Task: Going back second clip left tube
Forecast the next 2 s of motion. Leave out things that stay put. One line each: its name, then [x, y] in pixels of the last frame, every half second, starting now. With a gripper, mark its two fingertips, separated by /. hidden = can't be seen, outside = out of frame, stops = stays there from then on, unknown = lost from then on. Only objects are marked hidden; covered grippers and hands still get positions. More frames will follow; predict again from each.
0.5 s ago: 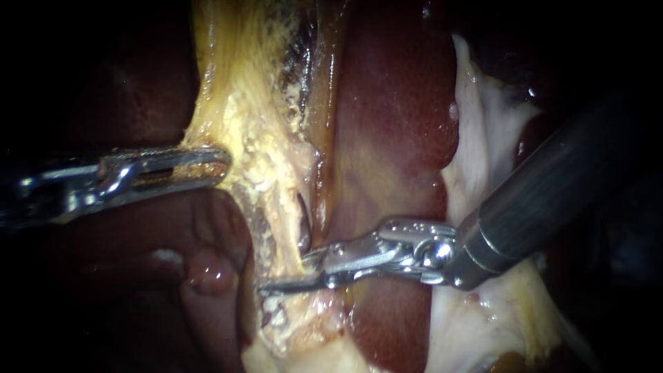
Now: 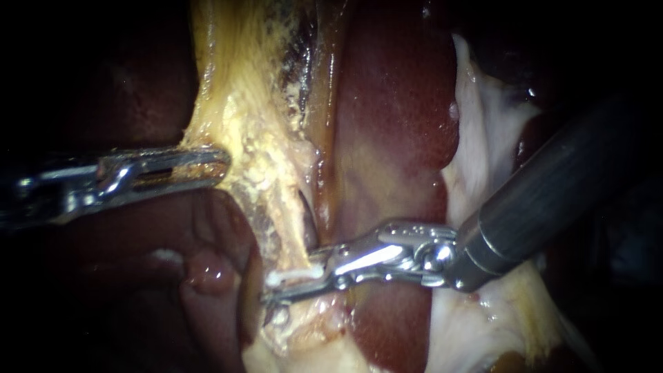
yellow gallbladder with duct: [266, 130] [264, 130] [268, 130] [275, 130] [280, 130]
left gripper: [229, 155]/[227, 176] [227, 156]/[225, 176] [235, 157]/[233, 177] [248, 158]/[247, 178] [256, 159]/[255, 178]
right gripper: [261, 299]/[271, 264] [304, 293]/[303, 242] [339, 279]/[332, 218] [368, 260]/[360, 192] [385, 249]/[376, 177]

